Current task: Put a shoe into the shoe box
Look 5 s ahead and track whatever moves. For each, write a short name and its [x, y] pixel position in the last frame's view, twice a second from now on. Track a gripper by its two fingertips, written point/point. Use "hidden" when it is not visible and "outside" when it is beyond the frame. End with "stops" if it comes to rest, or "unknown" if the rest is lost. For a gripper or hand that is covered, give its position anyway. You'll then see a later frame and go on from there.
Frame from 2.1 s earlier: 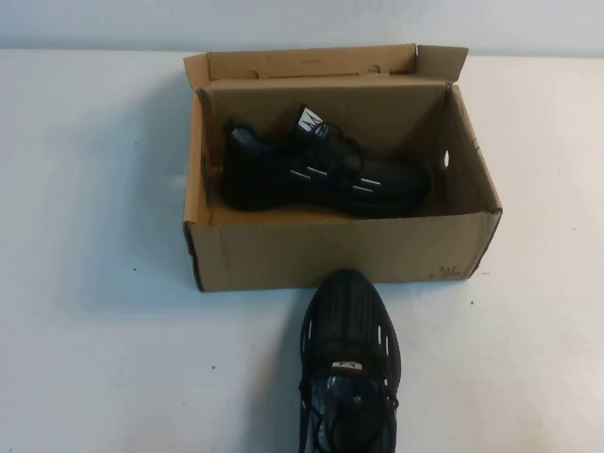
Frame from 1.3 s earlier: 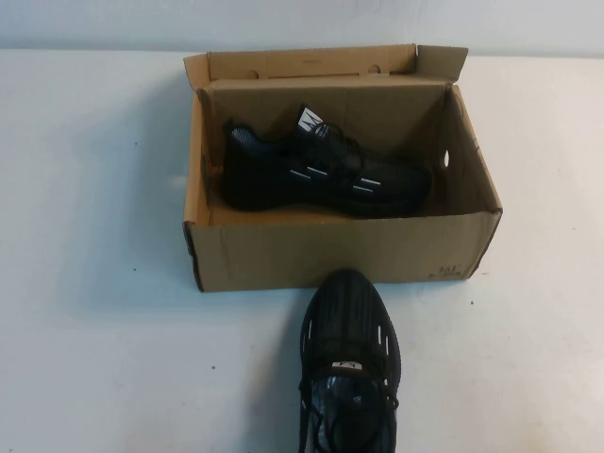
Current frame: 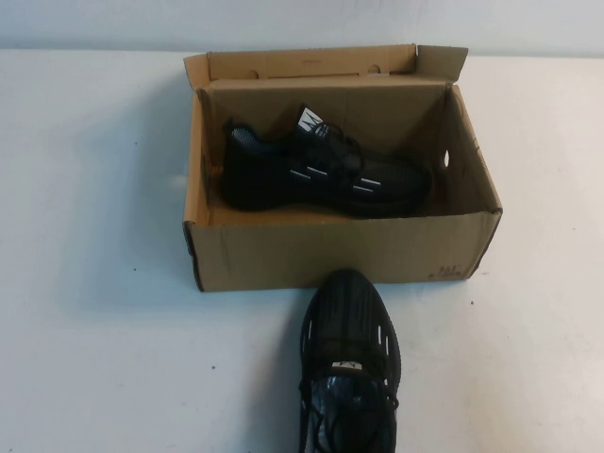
black sneaker with white stripes: [350, 374] [350, 374] [350, 374] [350, 374] [350, 374] [350, 374] [350, 374] [350, 374] [363, 363] [380, 351] [396, 338]
robot's left gripper: outside outside outside outside outside outside outside outside outside [28, 372]/[28, 372] [151, 342]/[151, 342]
robot's right gripper: outside outside outside outside [567, 266]/[567, 266] [389, 339]/[389, 339] [295, 433]/[330, 417] [290, 451]/[315, 442] [304, 429]/[305, 428] [398, 331]/[398, 329] [455, 342]/[455, 340]

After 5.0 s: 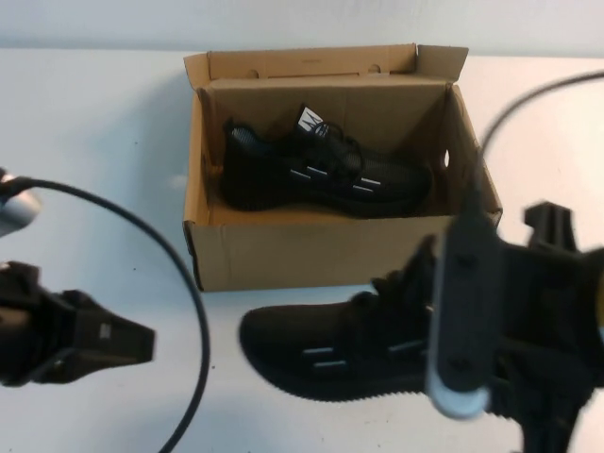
black sneaker with white stripes: [396, 338] [421, 323] [428, 300] [408, 266] [408, 260] [408, 255] [408, 268] [403, 256] [399, 244] stops
robot's left gripper: [151, 342]/[151, 342] [228, 300]/[231, 298] [231, 284]/[256, 240] [258, 273]/[278, 222] [289, 267]/[311, 220] [294, 253]/[303, 235] [294, 252]/[300, 242] [296, 239]/[302, 232] [290, 222]/[296, 217] stops
robot's right gripper: [455, 342]/[455, 340] [520, 336]/[520, 334] [498, 308]/[499, 306] [470, 277]/[471, 275] [462, 275]/[462, 274] [467, 272]/[467, 270] [461, 327]/[471, 276] [484, 264]/[544, 173] [395, 219]/[475, 226] [362, 222]/[441, 254] [331, 221]/[409, 248]

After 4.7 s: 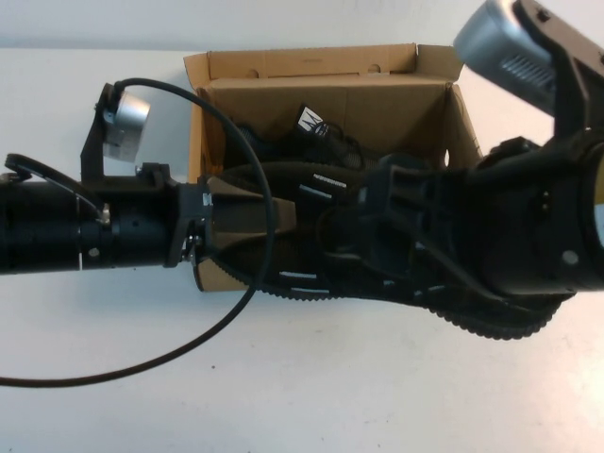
black sneaker with white stripes: [396, 242] [398, 241] [400, 241] [400, 252] [477, 260] [496, 210] [437, 165] [382, 163] [328, 172] [327, 201] [323, 212]
robot's left gripper: [288, 217]/[294, 213] [290, 218]/[297, 215] [291, 218]/[297, 215] [287, 225]/[312, 213] [270, 208]/[292, 190] [266, 195]/[268, 195] [124, 188]/[124, 188] [35, 242]/[35, 243] [30, 254]/[30, 255] [27, 251]/[28, 251] [25, 245]/[26, 245]
robot's right gripper: [339, 236]/[418, 265] [318, 222]/[396, 248] [344, 234]/[352, 237] [345, 236]/[347, 236] [440, 223]/[442, 223] [502, 181]/[504, 181] [430, 115]/[431, 115] [333, 84]/[334, 85] [303, 139]/[304, 139] [307, 186]/[308, 186] [304, 193]/[323, 199]

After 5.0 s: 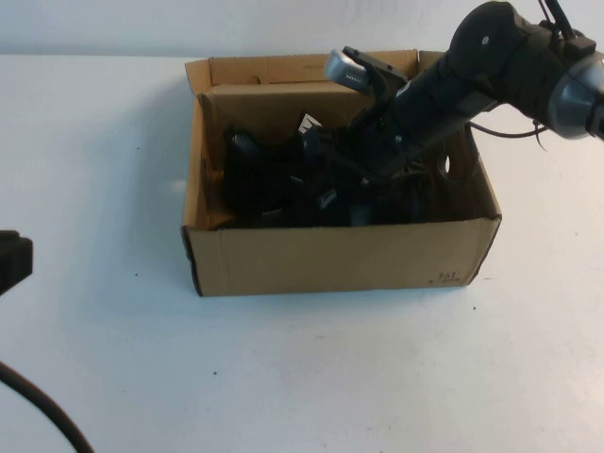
robot's left gripper: [25, 245]/[26, 245] [23, 239]/[24, 239] outside [18, 205]/[18, 205] [66, 259]/[67, 259] [94, 247]/[94, 247] [94, 245]/[95, 245] outside outside outside outside
robot's right gripper: [304, 193]/[323, 199] [297, 112]/[321, 114] outside [585, 22]/[585, 22] outside outside outside outside stops

